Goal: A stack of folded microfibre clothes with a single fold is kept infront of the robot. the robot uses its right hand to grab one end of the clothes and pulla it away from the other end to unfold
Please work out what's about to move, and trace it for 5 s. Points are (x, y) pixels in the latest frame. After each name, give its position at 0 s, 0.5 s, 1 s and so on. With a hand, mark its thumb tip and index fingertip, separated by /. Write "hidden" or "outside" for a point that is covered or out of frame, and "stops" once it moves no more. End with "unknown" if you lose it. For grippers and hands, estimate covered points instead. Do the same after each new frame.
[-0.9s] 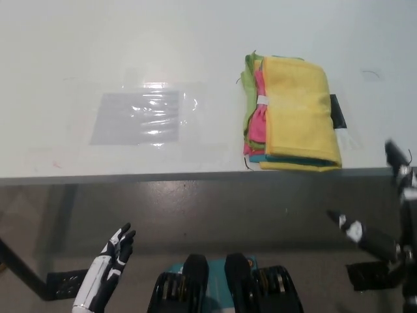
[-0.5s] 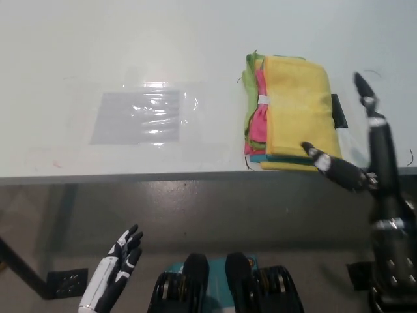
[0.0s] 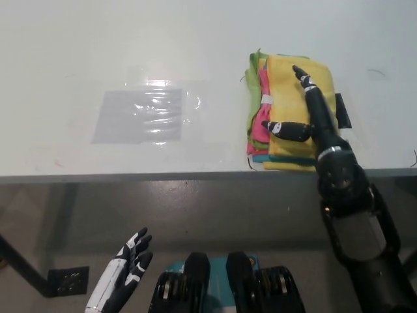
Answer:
stack of multicoloured microfibre cloths: (292, 112) (292, 112) (297, 113) (303, 117) (310, 118) (328, 121) (338, 125) stops
left robot hand: (150, 253)/(145, 229) (150, 247)/(147, 223) (154, 236)/(150, 211) (158, 231)/(153, 205) (156, 231)/(153, 207) (153, 241)/(149, 217) (152, 245)/(148, 222) (152, 246)/(148, 223) (153, 243)/(148, 219) (155, 237)/(150, 212) (155, 228)/(152, 204)
right robot hand: (263, 123)/(294, 67) (254, 120)/(276, 61) (281, 116)/(287, 84) (302, 106)/(308, 76) (347, 106)/(361, 68) outside outside outside (293, 253)/(339, 181) (288, 266)/(323, 200) (283, 272)/(312, 206)

